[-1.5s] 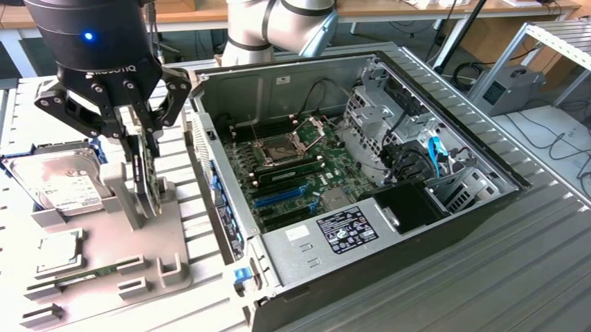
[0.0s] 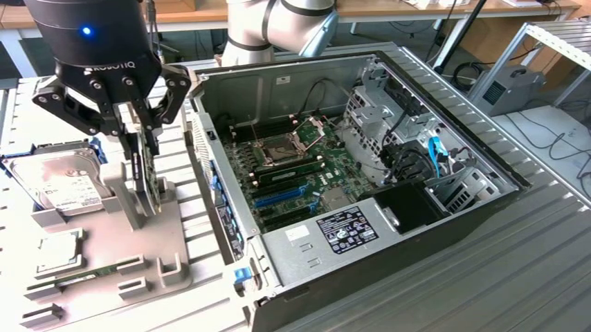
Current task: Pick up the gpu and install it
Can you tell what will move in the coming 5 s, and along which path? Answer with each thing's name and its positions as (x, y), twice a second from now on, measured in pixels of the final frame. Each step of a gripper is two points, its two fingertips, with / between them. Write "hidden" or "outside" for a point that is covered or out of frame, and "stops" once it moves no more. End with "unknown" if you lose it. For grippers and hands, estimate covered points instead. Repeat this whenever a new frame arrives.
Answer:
graphics card: (143, 165) (142, 162) (141, 160) (141, 160) (141, 159) (140, 158) (139, 156) (138, 154) stops
gripper: (154, 152)/(135, 155) (153, 149)/(134, 153) (152, 148)/(134, 152) (152, 147)/(134, 151) (152, 147)/(133, 150) (152, 146)/(133, 150) (152, 146)/(133, 149) (151, 143)/(132, 146) stops

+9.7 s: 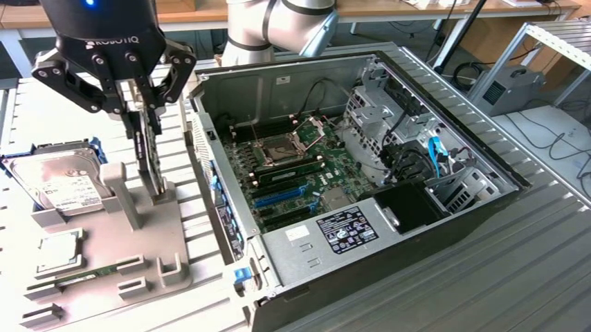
graphics card: (145, 146) (146, 145) (147, 145) (151, 144) (156, 143) (162, 142) (163, 142) (164, 141) (166, 141) stops
gripper: (156, 131)/(137, 134) (157, 131)/(139, 134) (158, 131)/(139, 134) (160, 130)/(142, 133) (164, 130)/(146, 133) (171, 129)/(153, 132) (173, 128)/(155, 131) (174, 128)/(156, 131) stops

